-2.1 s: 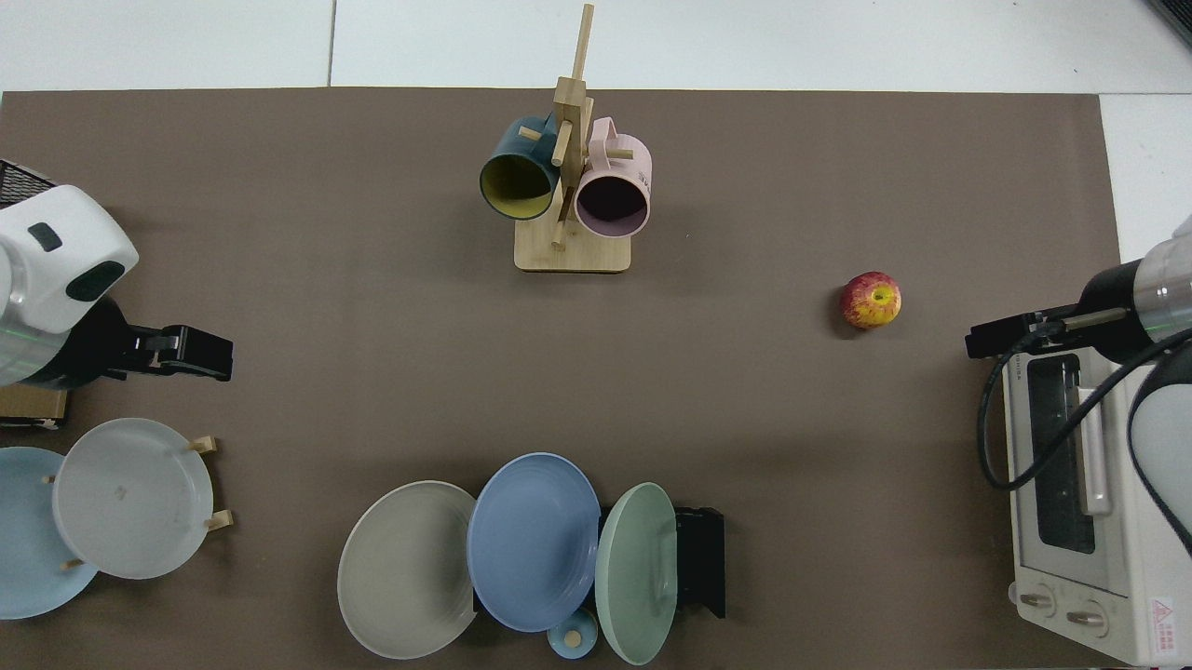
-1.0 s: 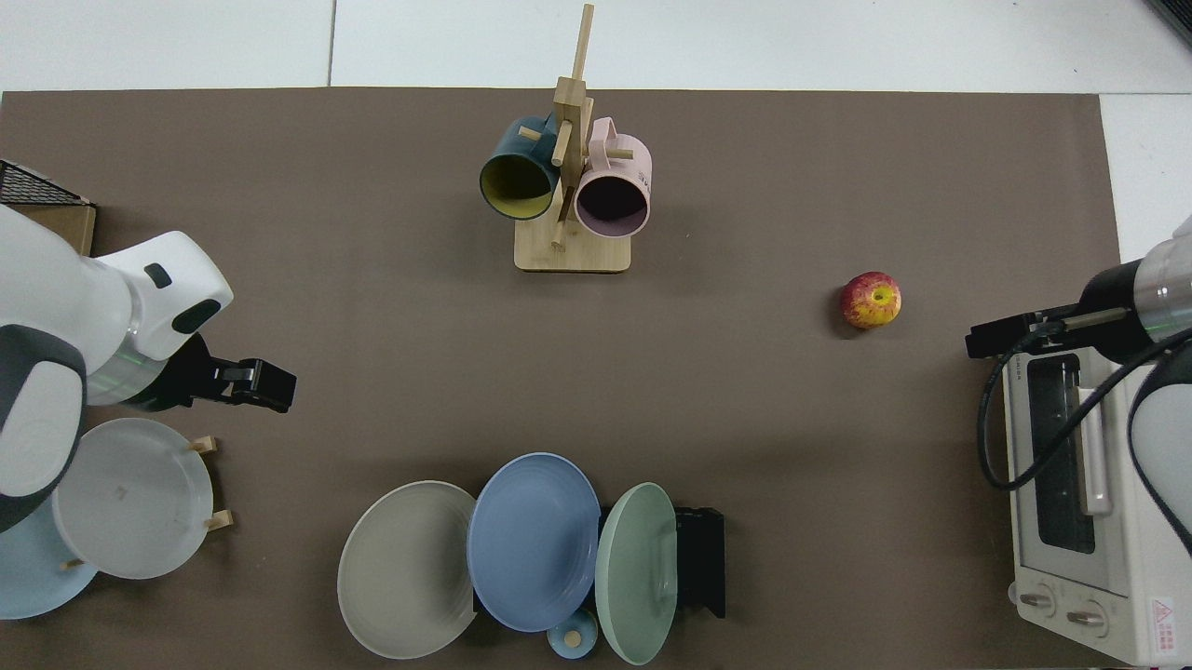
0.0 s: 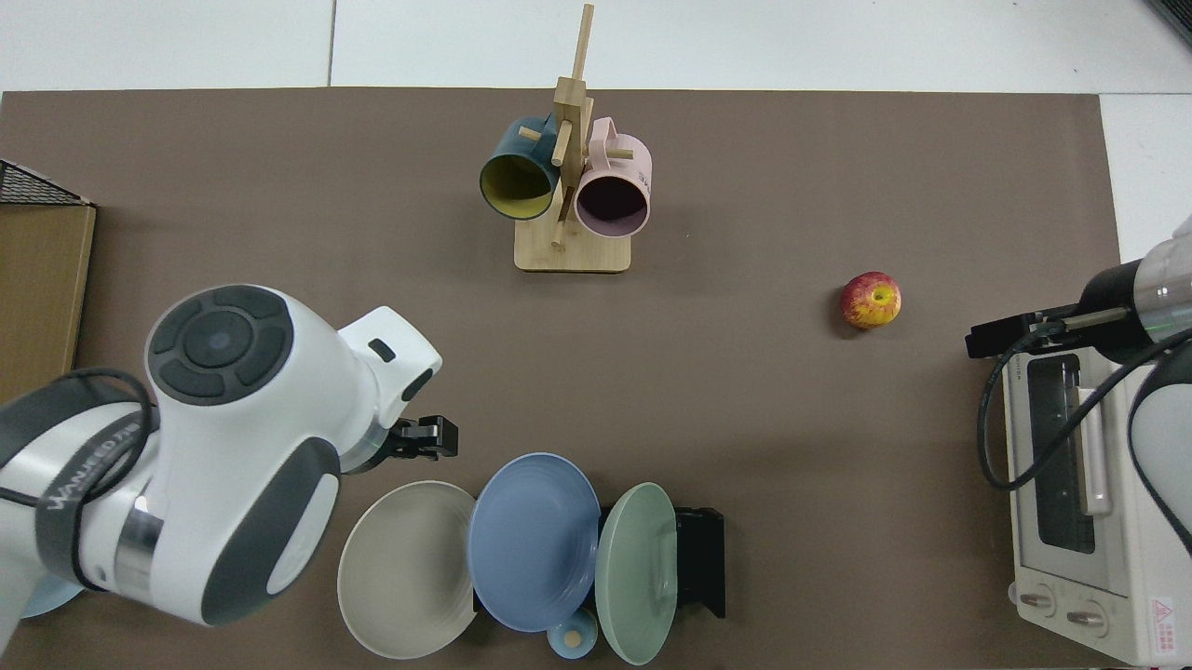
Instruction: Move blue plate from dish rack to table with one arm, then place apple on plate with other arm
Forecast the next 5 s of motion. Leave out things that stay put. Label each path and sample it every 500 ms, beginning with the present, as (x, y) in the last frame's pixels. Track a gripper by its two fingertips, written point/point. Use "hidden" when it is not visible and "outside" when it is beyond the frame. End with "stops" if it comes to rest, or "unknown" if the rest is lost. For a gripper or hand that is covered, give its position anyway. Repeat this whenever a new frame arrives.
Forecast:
blue plate: (534, 542) (534, 542) (534, 542) (534, 542) (516, 536) (483, 502) (463, 443) (457, 376) (506, 356) (550, 363) (561, 371)
robot's left gripper: (434, 452)/(347, 454) (496, 509)/(410, 511) (512, 546)/(429, 550) (495, 556)/(457, 557) (464, 552)/(456, 552) (421, 512)/(413, 513) (413, 452)/(405, 452) (386, 382)/(379, 382) (437, 361)/(431, 362) (491, 367)/(485, 367) (514, 380)/(485, 382)

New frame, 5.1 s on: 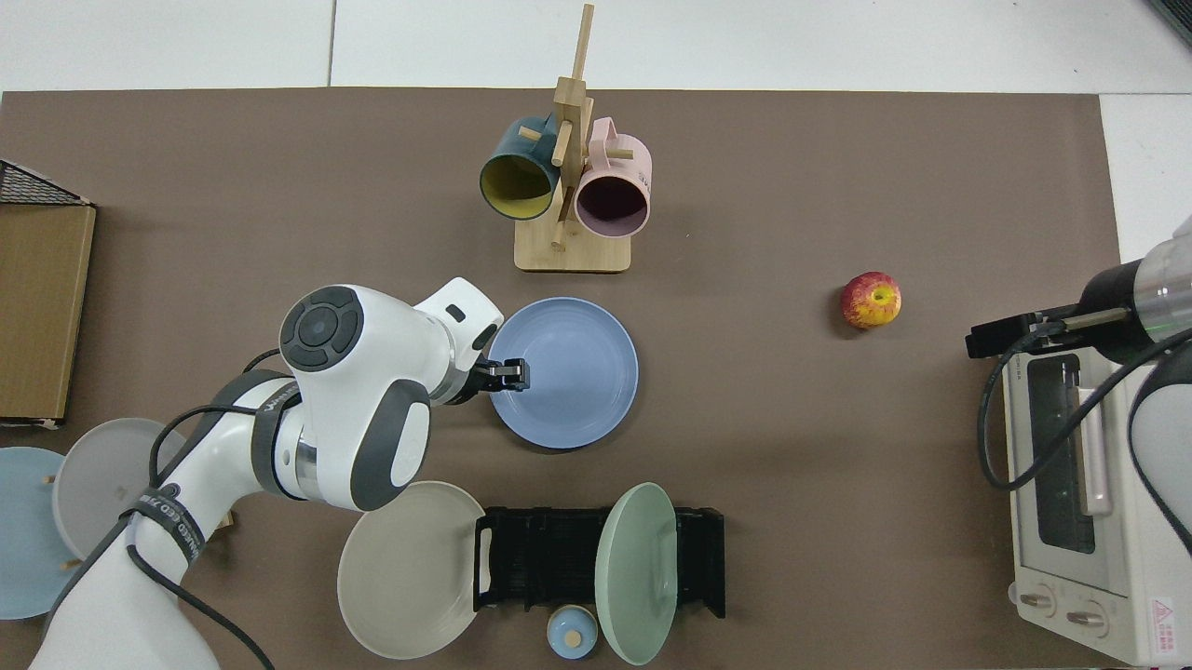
red-yellow apple: (870, 300) (870, 300) (870, 300) (870, 300) (870, 300) (870, 300) (864, 294) (852, 286) (709, 337) (603, 387) (568, 398)
robot's left gripper: (520, 383)/(483, 386) (503, 395)/(436, 386) (416, 356)/(335, 337) (341, 337)/(234, 336) (285, 343)/(178, 347) (201, 377)/(93, 374) (176, 351)/(69, 347) (183, 356)/(76, 351) (185, 342)/(79, 338) (197, 333)/(95, 330) (205, 331)/(106, 326)
robot's right gripper: (1068, 336)/(980, 347) (1068, 336)/(980, 347) (1064, 320)/(976, 332) (940, 273)/(870, 284) (908, 273)/(845, 287) (907, 285)/(845, 299) (896, 288)/(850, 299) (878, 273)/(828, 284) (745, 324)/(690, 328) (625, 394)/(568, 392) (597, 391)/(544, 389)

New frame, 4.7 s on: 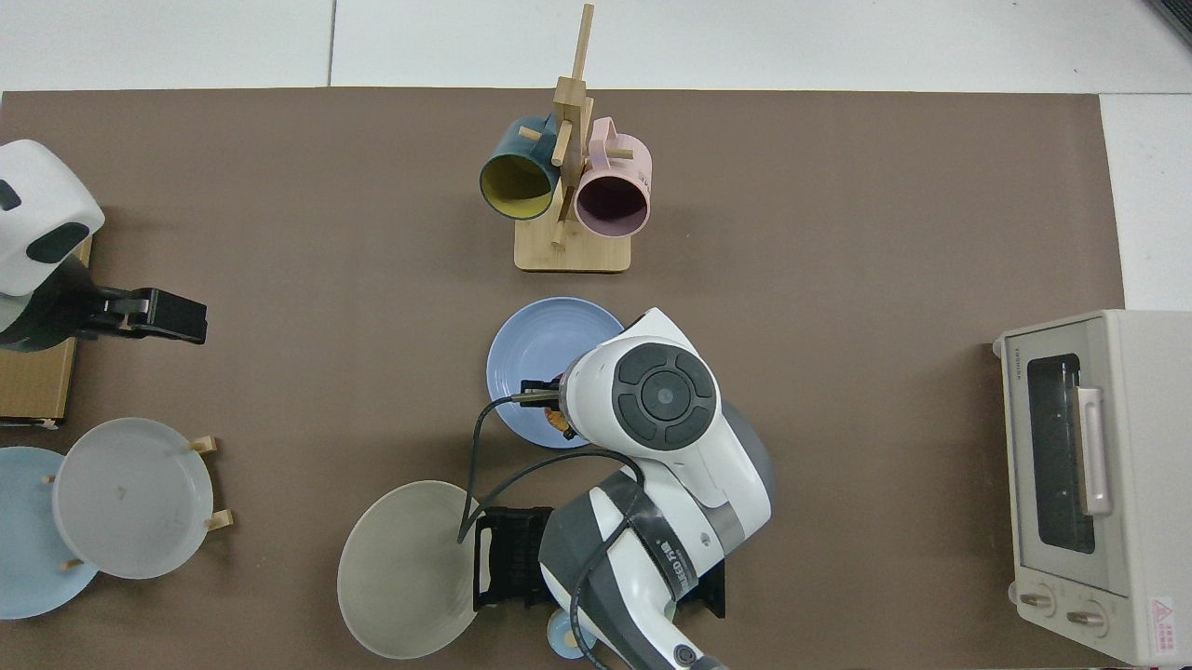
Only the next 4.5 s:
robot's right gripper: (605, 397)/(549, 395) (595, 391)/(542, 389) (593, 385)/(541, 383) (593, 384)/(541, 381) (619, 359)/(552, 353) (788, 299)/(709, 297) (985, 318)/(898, 323) (1039, 322)/(946, 328) (1045, 322)/(952, 327) (1072, 322)/(979, 324)

